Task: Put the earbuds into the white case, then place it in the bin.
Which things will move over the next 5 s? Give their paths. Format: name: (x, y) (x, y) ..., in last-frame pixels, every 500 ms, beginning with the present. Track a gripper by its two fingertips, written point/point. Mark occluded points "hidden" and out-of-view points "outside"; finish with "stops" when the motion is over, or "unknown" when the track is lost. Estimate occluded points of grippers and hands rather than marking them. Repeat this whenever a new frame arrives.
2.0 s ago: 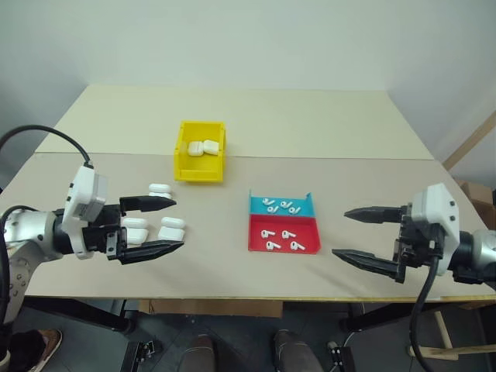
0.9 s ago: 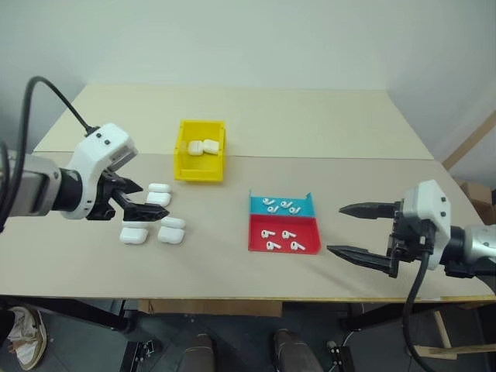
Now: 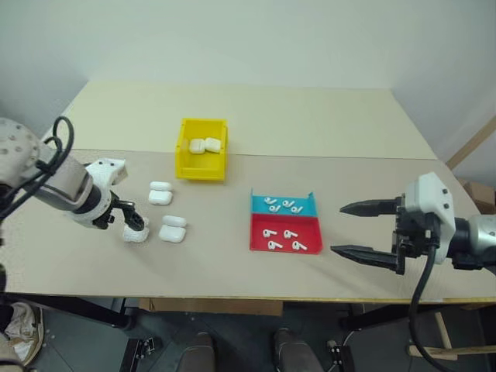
white earbud charging case: (134, 231) (134, 231) (136, 229) (138, 227) (142, 216) (150, 149) (198, 155) (217, 212) (217, 230) (214, 241) (229, 232)
left gripper: (120, 217)/(143, 228) (122, 222)/(147, 230) (124, 226)/(150, 232) (126, 230)/(155, 235) (131, 219)/(154, 224) (146, 154)/(171, 159) (198, 153)/(218, 176) (221, 198)/(229, 237) (224, 213)/(228, 258) (227, 226)/(225, 268) (236, 214)/(239, 261)
right gripper: (339, 210)/(330, 247) (344, 208)/(335, 246) (343, 208)/(334, 246) (343, 207)/(333, 246) (342, 208)/(333, 248) (335, 207)/(325, 246) (312, 198)/(304, 237) (295, 216)/(291, 245) (293, 232)/(295, 251) (294, 236)/(296, 253) (293, 238)/(294, 251)

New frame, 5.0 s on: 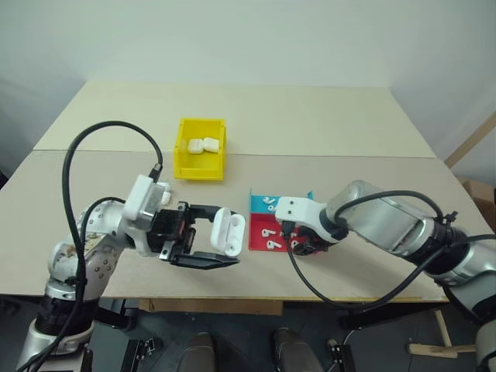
white earbud charging case: (229, 232) (231, 230) (230, 232) (226, 237) (225, 217) (232, 194) (247, 191) (256, 193) stops
white earbud: (298, 245) (298, 245) (298, 245) (296, 244) (294, 231) (296, 199) (291, 154) (272, 160) (261, 171) (265, 180) (263, 181)
left gripper: (236, 214)/(239, 261) (238, 212)/(243, 260) (237, 214)/(242, 262) (235, 219)/(239, 267) (233, 202)/(238, 245) (236, 184)/(243, 219) (251, 183)/(259, 216) (260, 184)/(268, 218) (262, 183)/(271, 218) (263, 184)/(272, 220) (261, 182)/(269, 217)
right gripper: (293, 238)/(294, 251) (292, 239)/(291, 252) (293, 241)/(292, 252) (295, 242)/(295, 248) (292, 229)/(290, 236) (295, 197)/(291, 203) (289, 152)/(283, 159) (270, 154)/(263, 164) (259, 165)/(253, 177) (265, 166)/(257, 185) (275, 150)/(261, 185)

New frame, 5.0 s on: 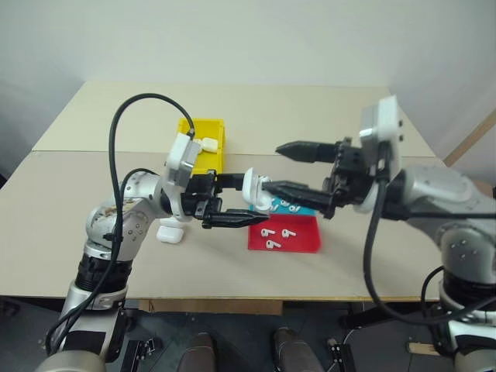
white earbud charging case: (257, 191) (242, 189) (235, 193) (233, 193) (232, 192) (232, 194) (231, 195) (230, 194) (233, 190) (239, 188) (244, 187)
white earbud: (263, 181) (249, 181) (242, 185) (240, 185) (238, 183) (238, 185) (237, 186) (236, 185) (240, 181) (247, 179) (252, 178)
white earbud: (294, 209) (294, 209) (294, 209) (291, 209) (290, 208) (290, 208) hidden hidden (291, 182) (288, 163) (269, 167)
left gripper: (261, 182)/(269, 217) (246, 181)/(255, 215) (240, 184)/(249, 220) (238, 184)/(249, 220) (236, 182)/(248, 217) (236, 184)/(247, 219) (235, 186)/(246, 220) (235, 184)/(246, 219) (237, 181)/(249, 216) (243, 179)/(254, 215) (247, 179)/(259, 215)
right gripper: (275, 150)/(261, 185) (284, 165)/(282, 184) (287, 187)/(294, 202) (286, 199)/(295, 211) (286, 203)/(293, 213) (286, 204)/(292, 213) (286, 205)/(290, 212) (286, 199)/(289, 206) (289, 178)/(290, 187) (287, 158)/(285, 169) (268, 161)/(265, 173)

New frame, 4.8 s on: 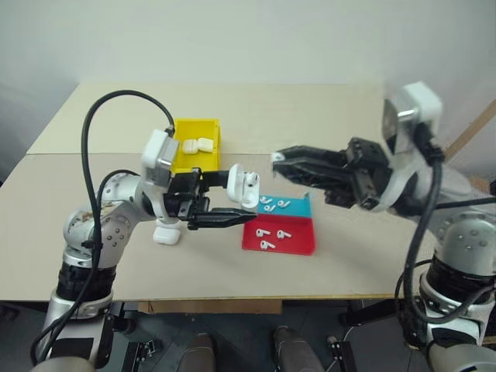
white earbud charging case: (243, 188) (244, 186) (245, 186) (246, 186) (248, 186) (253, 188) (258, 190) (258, 188) (249, 180) (211, 136) (204, 127)
white earbud: (251, 178) (252, 177) hidden (254, 178) (255, 178) (260, 181) (264, 182) hidden hidden hidden hidden
white earbud: (277, 160) (257, 177) (251, 189) (253, 192) (255, 193) (260, 195) (264, 196) hidden hidden hidden hidden
left gripper: (246, 179)/(258, 215) (248, 178)/(259, 214) (249, 178)/(260, 213) (250, 178)/(261, 213) (251, 178)/(262, 213) (257, 180)/(266, 214) (261, 181)/(269, 215) (260, 179)/(267, 211) (250, 172)/(258, 201) (202, 135)/(225, 146) (193, 129)/(215, 133)
right gripper: (275, 154)/(273, 166) (256, 171)/(253, 184) (247, 180)/(244, 197) (255, 182)/(252, 208) (279, 162)/(278, 176) (249, 149)/(249, 153) (230, 159)/(231, 163) (252, 151)/(252, 155) (288, 139)/(288, 143) (294, 167)/(294, 170) (288, 172)/(287, 175)

